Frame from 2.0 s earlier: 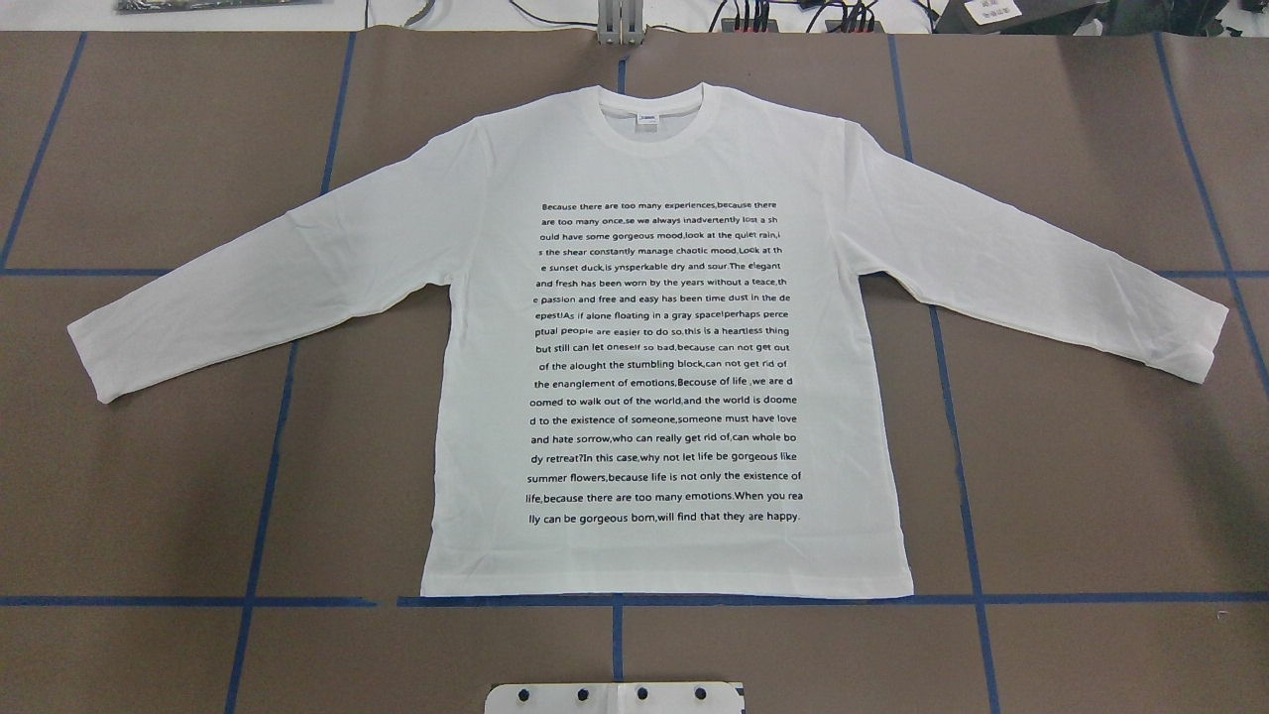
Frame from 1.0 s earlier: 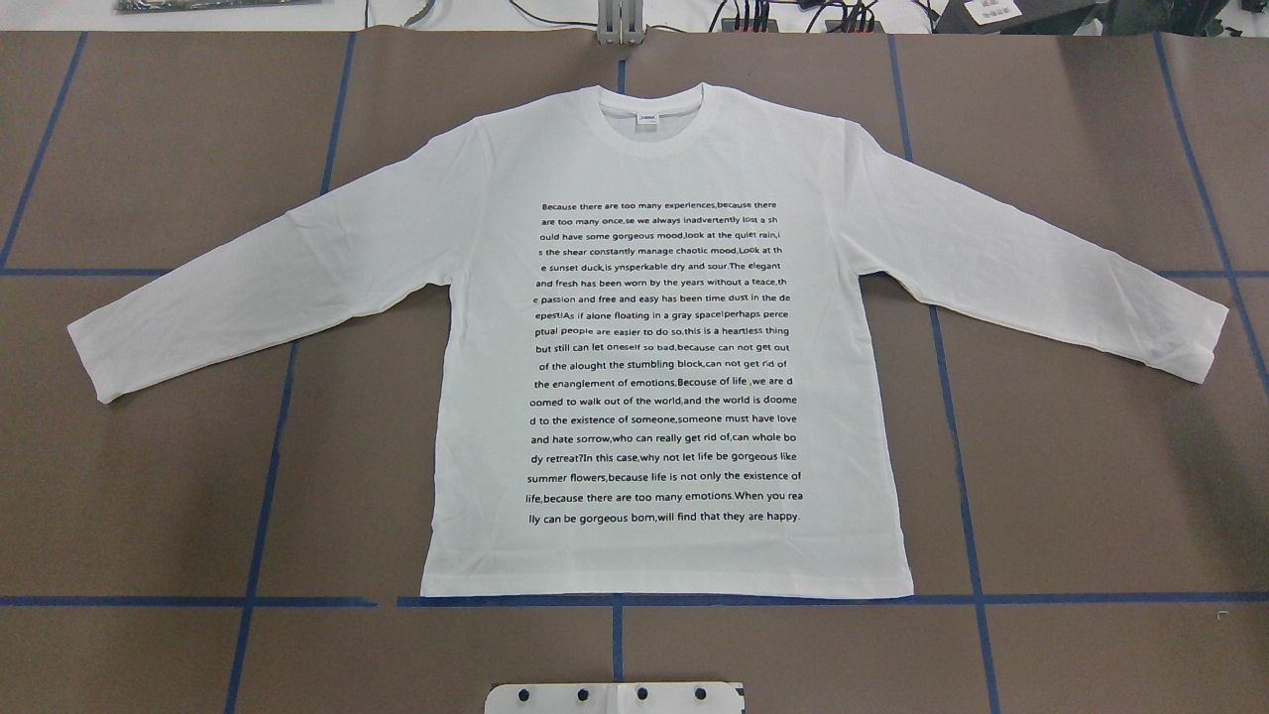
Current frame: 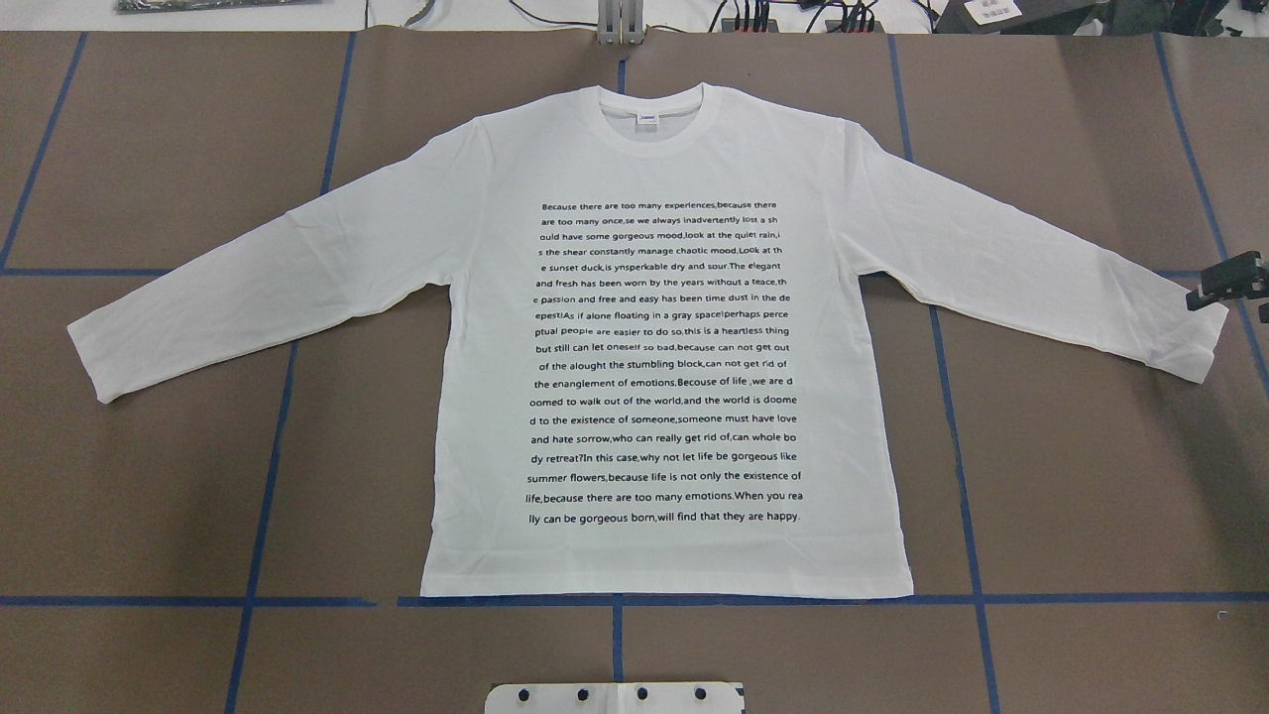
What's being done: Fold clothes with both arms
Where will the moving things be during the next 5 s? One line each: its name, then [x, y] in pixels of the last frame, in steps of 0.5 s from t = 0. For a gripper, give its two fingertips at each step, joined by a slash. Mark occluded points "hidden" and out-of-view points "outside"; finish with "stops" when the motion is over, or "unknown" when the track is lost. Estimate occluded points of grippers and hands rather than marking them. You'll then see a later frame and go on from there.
white long-sleeve printed shirt: [652, 337] [652, 337] [652, 337] [652, 337] [652, 337] [651, 337] [644, 337] [625, 339] [601, 343] stops
robot's right gripper: [1195, 306]/[1262, 316] [1176, 339]/[1242, 358] [1178, 358]/[1236, 376] [1182, 365]/[1222, 378] [1192, 372]/[1202, 375] [1192, 362]/[1193, 362] [1134, 291]/[1134, 291] [949, 213]/[950, 214] [709, 177]/[709, 177] [585, 210]/[585, 210] [541, 219]/[541, 219]

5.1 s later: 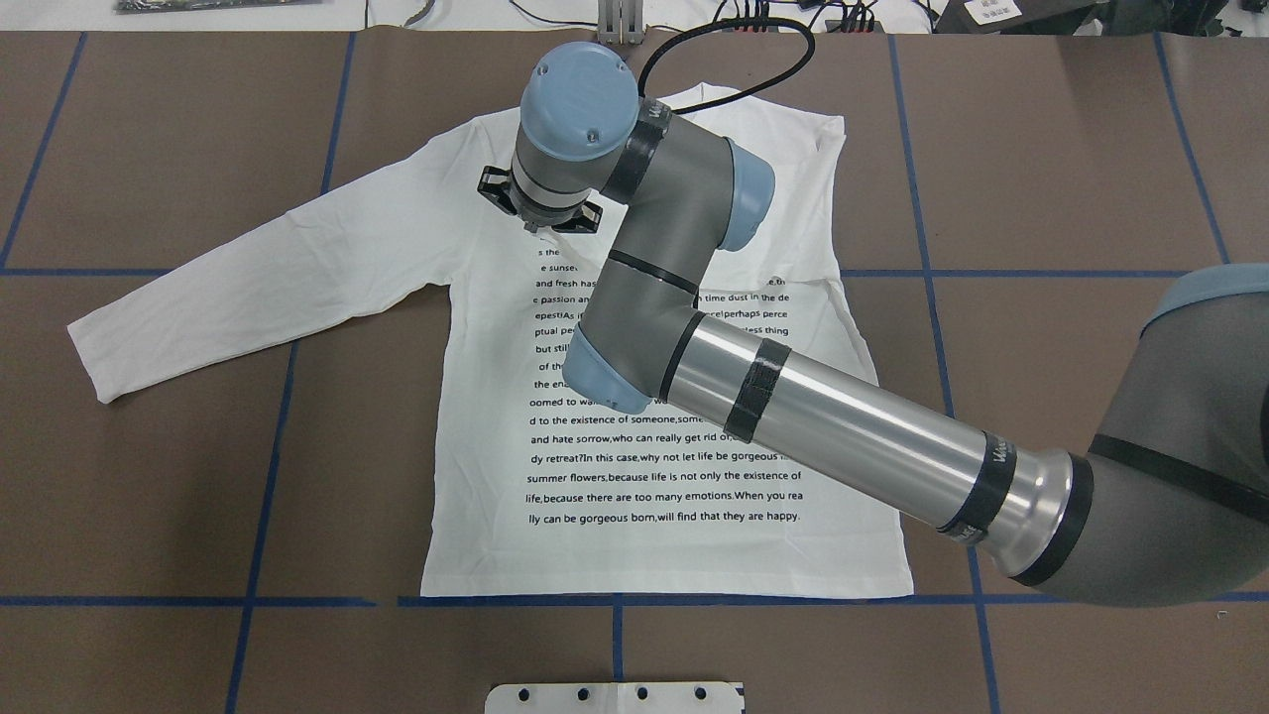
robot's left gripper: outside outside outside outside outside outside [29, 303]/[92, 303] [89, 352]/[144, 346] [89, 374]/[143, 369] [82, 391]/[134, 386] [94, 391]/[128, 388]
robot's right gripper: [532, 225]/[532, 225] [505, 241]/[505, 241] [482, 229]/[482, 229] [454, 234]/[472, 240] [420, 235]/[491, 256] [513, 232]/[586, 260] [662, 239]/[730, 269] [691, 249]/[759, 279] stops

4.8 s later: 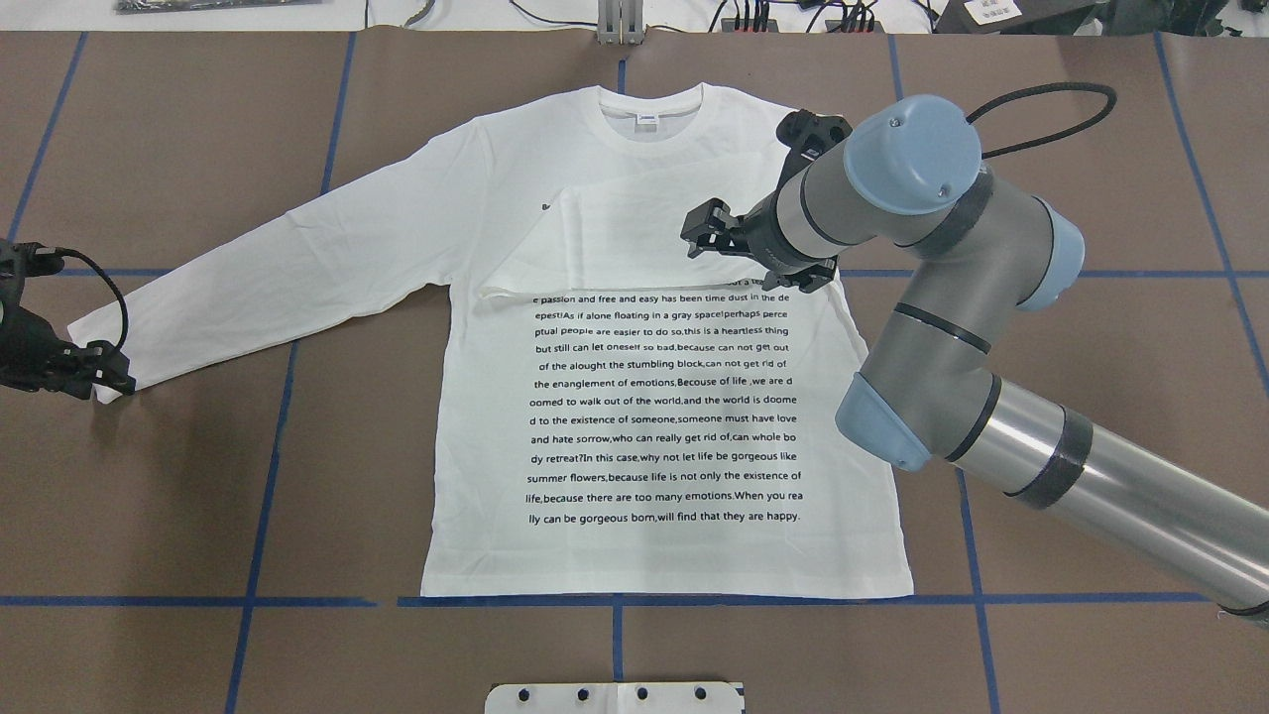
white long-sleeve printed shirt: [593, 345] [602, 345] [611, 345] [619, 345] [638, 347] [655, 349] stops
robot's left gripper: [88, 393]/[133, 389] [115, 386]/[116, 386] [137, 367]/[137, 367] [270, 269]/[271, 269] [462, 185]/[462, 185] [659, 163]/[660, 163] [757, 206]/[757, 206] [784, 243]/[785, 243] [803, 257]/[815, 253] [780, 262]/[854, 241] [630, 294]/[700, 277]
robot's right gripper: [694, 252]/[762, 281] [694, 253]/[762, 282] [694, 253]/[762, 282] [710, 245]/[778, 275] [749, 244]/[817, 271] [804, 241]/[872, 265] [878, 249]/[947, 273] [927, 261]/[998, 281] [937, 266]/[1008, 286] [919, 269]/[990, 290] [820, 324]/[888, 355]

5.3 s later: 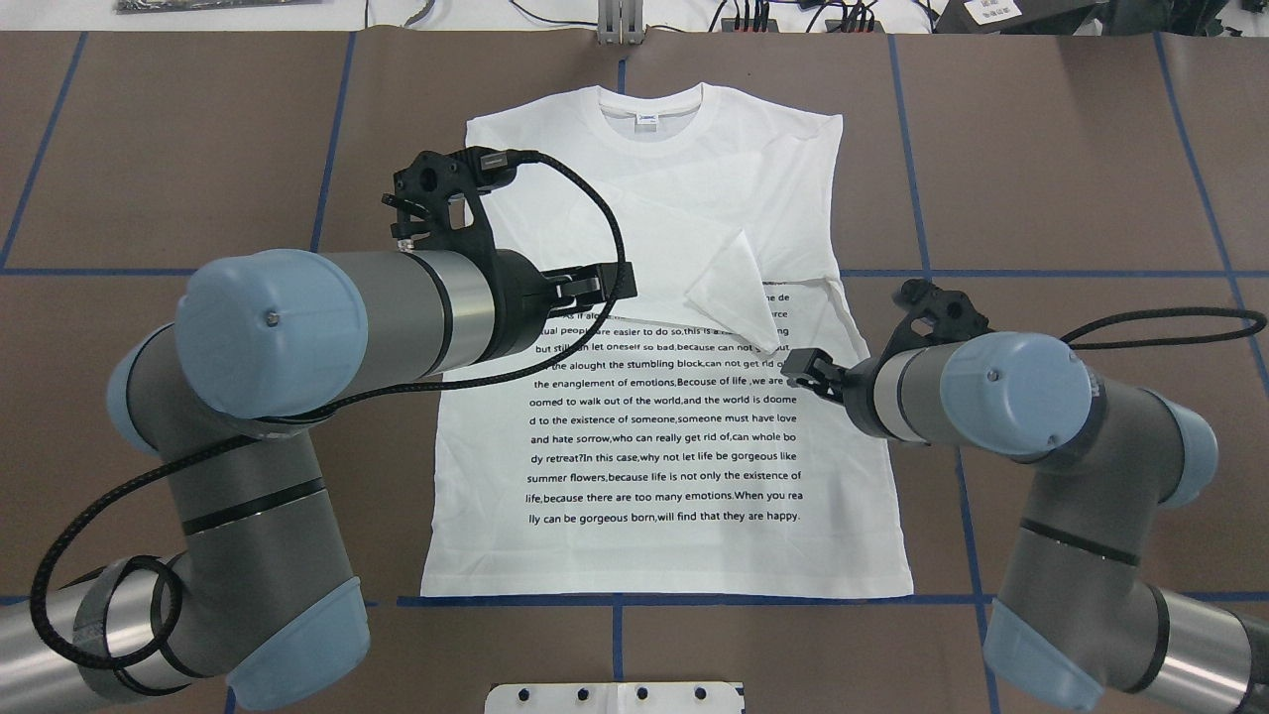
robot's left gripper: [561, 295]/[630, 282] [543, 291]/[613, 278] [542, 294]/[612, 281] [542, 296]/[612, 283] [541, 295]/[611, 282] [540, 295]/[611, 281] [515, 310]/[584, 294] [441, 468]/[503, 447] [407, 547]/[463, 527] [405, 565]/[454, 547] [407, 582]/[452, 566]
robot's right gripper: [797, 378]/[863, 416] [821, 483]/[879, 532] [869, 549]/[918, 591] [868, 558]/[912, 597] [886, 563]/[924, 596] [902, 584]/[904, 586] [897, 590]/[898, 591] stops

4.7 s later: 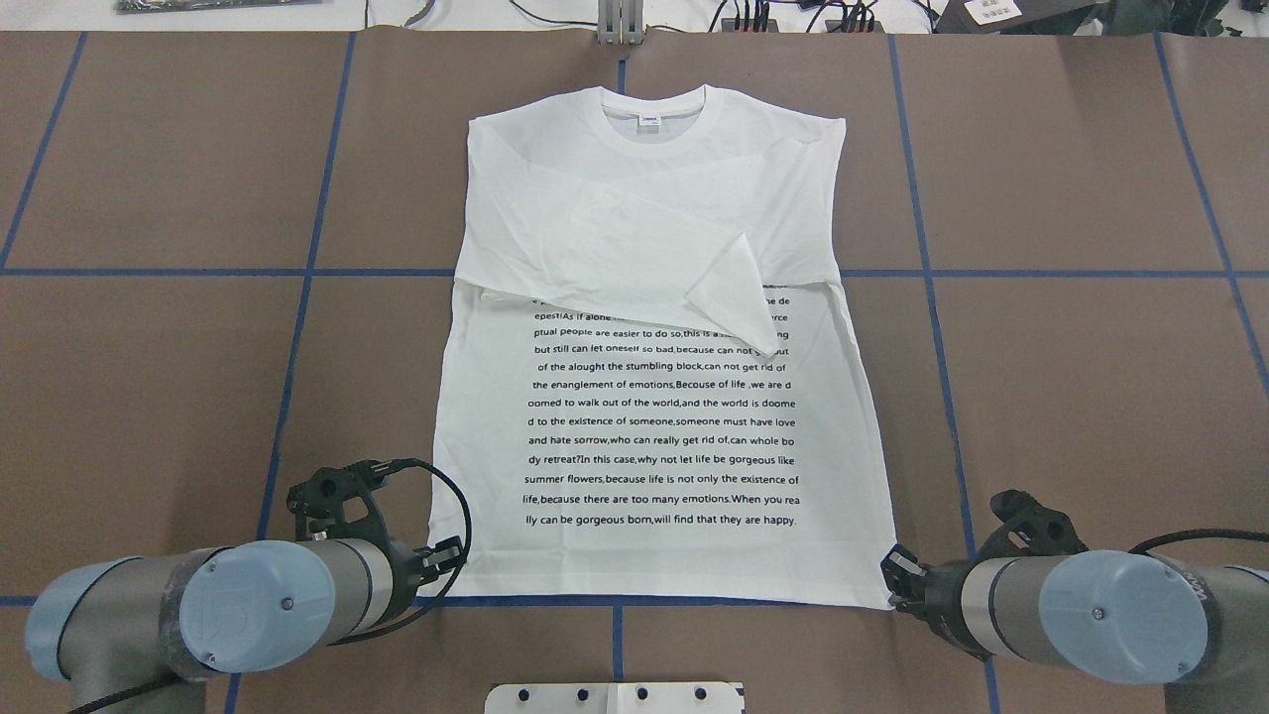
white long-sleeve printed shirt: [660, 355] [660, 355] [660, 355] [660, 355] [659, 358] [646, 375] [636, 389] [633, 390] [633, 358] [634, 327] [635, 305]
robot's left gripper: [408, 574]/[453, 557] [406, 584]/[450, 568] [409, 588]/[446, 575] [430, 591]/[431, 591] [431, 596]/[431, 596] [409, 627]/[409, 627] [393, 651]/[393, 650] [402, 650]/[402, 650] [413, 549]/[414, 549] [418, 417]/[419, 417] [396, 310]/[397, 310]
robot's right gripper: [897, 598]/[899, 600] [896, 598]/[897, 599] [894, 598]/[896, 599] [896, 599]/[897, 600] [897, 597]/[899, 598] [888, 597]/[889, 598] [868, 599]/[870, 600] [861, 599]/[863, 600] [874, 543]/[875, 544] [863, 451]/[865, 453] [867, 339]/[868, 340]

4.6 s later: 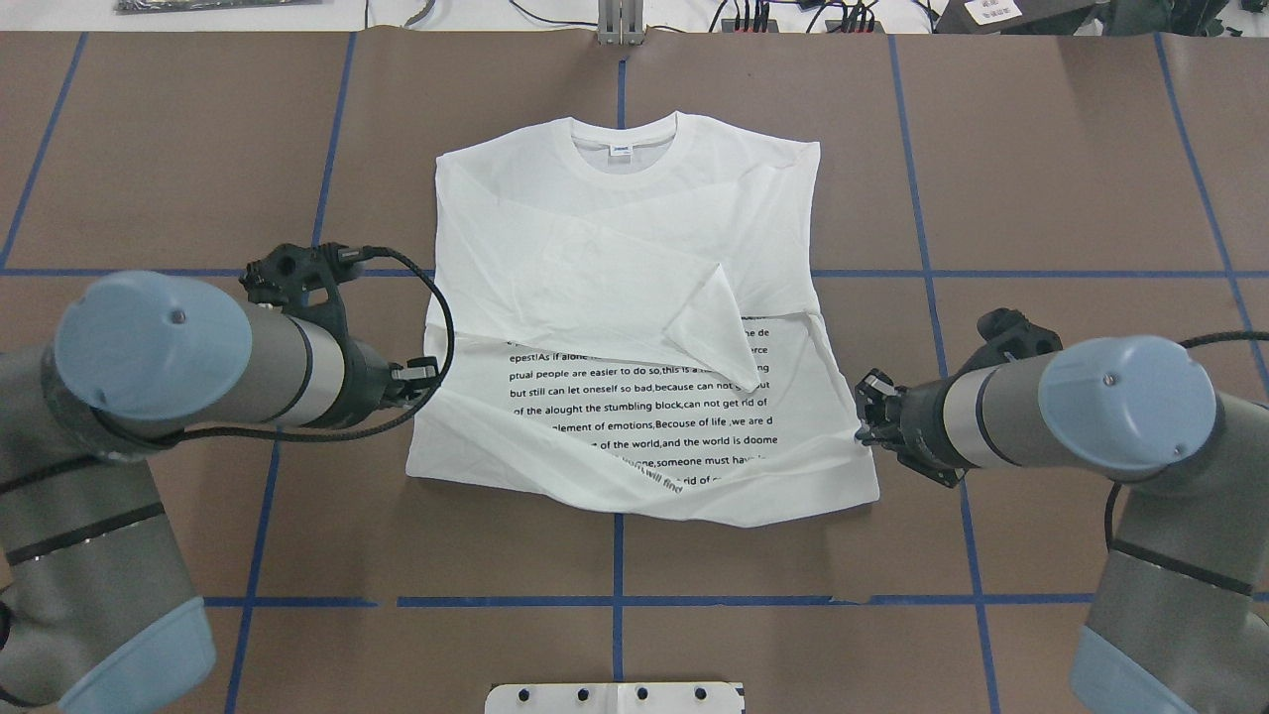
white long-sleeve printed shirt: [634, 323] [635, 303] [636, 283] [636, 263] [636, 254] [634, 248] stops
robot's left gripper: [414, 401]/[414, 401] [396, 303]/[397, 303] [417, 255]/[417, 255] [423, 201]/[423, 201] [436, 181]/[436, 181] [437, 161]/[437, 161] [420, 158]/[420, 158] [415, 160]/[424, 159] [407, 153]/[420, 150] [404, 143]/[418, 140] [406, 140]/[421, 137]
robot's right gripper: [863, 437]/[865, 439] [868, 326]/[870, 328] [861, 242]/[863, 243] [847, 168]/[849, 169] [829, 142]/[830, 143] [826, 141]/[827, 142] [831, 143]/[832, 145] [825, 141]/[827, 144] [811, 128]/[831, 145] [810, 202]/[844, 234] [812, 306]/[846, 345]

